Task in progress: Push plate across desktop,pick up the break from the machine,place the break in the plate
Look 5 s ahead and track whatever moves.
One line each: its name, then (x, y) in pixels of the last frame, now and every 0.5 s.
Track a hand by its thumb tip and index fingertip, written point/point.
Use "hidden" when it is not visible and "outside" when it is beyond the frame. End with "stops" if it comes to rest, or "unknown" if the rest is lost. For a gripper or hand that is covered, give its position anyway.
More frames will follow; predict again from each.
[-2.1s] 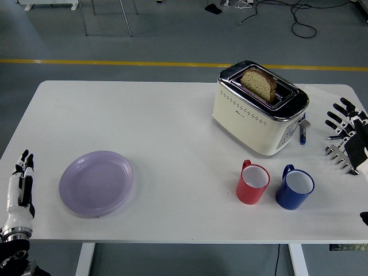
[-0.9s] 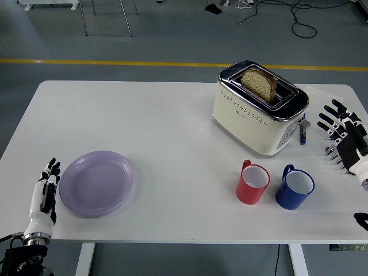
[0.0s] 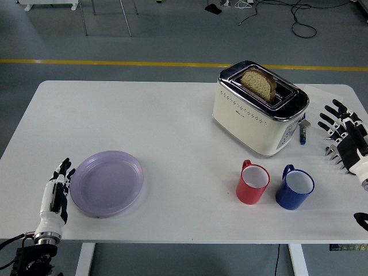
purple plate: (106, 184) (124, 186) (141, 189) (164, 193) (180, 197) (189, 199) (197, 201) stops
left robot hand: (63, 168)/(68, 159) (76, 169)/(85, 161) (90, 170)/(102, 163) (111, 173)/(124, 167) (125, 174)/(139, 169) (134, 176)/(149, 171) (121, 168)/(135, 162) (71, 145)/(84, 136) (53, 139)/(66, 129) (56, 133)/(70, 124) (53, 133)/(67, 125)
right robot hand: (342, 109)/(333, 100) (342, 110)/(333, 101) (341, 109)/(332, 100) (340, 108)/(331, 100) (340, 108)/(331, 100) (340, 109)/(331, 101) (334, 102)/(326, 92) (320, 83)/(315, 69) (282, 48)/(286, 25) (247, 72)/(250, 39) (243, 82)/(248, 52)

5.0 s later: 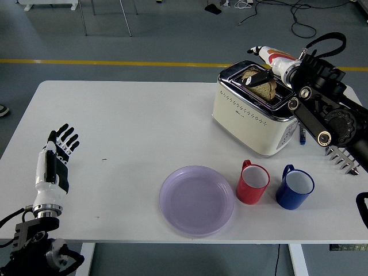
slice of bread: (257, 92) (257, 92) (257, 92) (258, 91) (258, 82) (253, 63) (226, 46) (184, 122) (197, 174) (199, 188) (193, 189)
left robot hand: (53, 133)/(67, 125) (56, 131)/(69, 123) (59, 130)/(73, 122) (59, 130)/(73, 122) (57, 131)/(72, 122) (57, 132)/(72, 123) (60, 134)/(75, 126) (63, 136)/(76, 129) stops
right robot hand: (243, 82)/(248, 52) (248, 84)/(256, 57) (254, 88)/(263, 66) (257, 88)/(265, 69) (257, 77)/(264, 58) (252, 53)/(260, 35) (228, 33)/(240, 16) (186, 107)/(196, 87) (196, 161)/(203, 142) (198, 175)/(206, 157) (193, 177)/(200, 159)

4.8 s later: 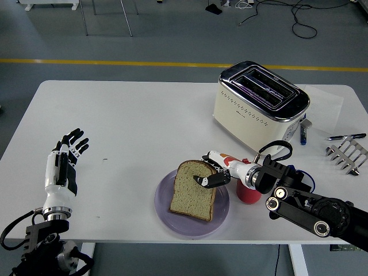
purple plate: (192, 202) (190, 206) (188, 213) (187, 231) stops
slice of bread: (194, 190) (191, 188) (190, 187) (189, 197) stops
red mug: (253, 183) (262, 182) (269, 182) stops
left robot hand: (66, 137)/(79, 129) (64, 138)/(77, 130) (63, 138)/(76, 130) (61, 137)/(75, 130) (62, 138)/(76, 130) (60, 137)/(75, 130) (56, 135)/(71, 127) (49, 127)/(64, 119) (37, 114)/(52, 103) (28, 106)/(43, 95) (24, 100)/(38, 89)
right robot hand: (194, 178)/(202, 159) (191, 177)/(197, 158) (190, 177)/(194, 157) (189, 184)/(191, 162) (185, 174)/(183, 147) (175, 152)/(170, 123) (186, 83)/(176, 61) (300, 24)/(293, 1) (362, 53)/(354, 34) (367, 84)/(361, 69) (367, 86)/(363, 72)

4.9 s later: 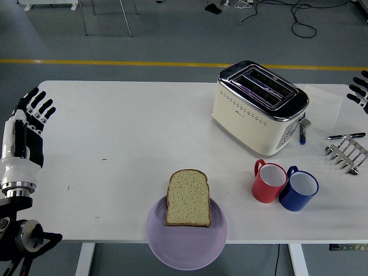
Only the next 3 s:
left robot hand: (23, 101)/(37, 89) (26, 99)/(41, 88) (25, 98)/(41, 87) (25, 99)/(41, 90) (39, 98)/(59, 94) (54, 98)/(74, 94) (37, 83)/(55, 78)
right robot hand: (367, 87)/(362, 72) (367, 84)/(367, 70) (367, 86)/(366, 72) (367, 87)/(364, 73) (367, 89)/(362, 76) (365, 92)/(355, 80) (367, 91)/(356, 79)

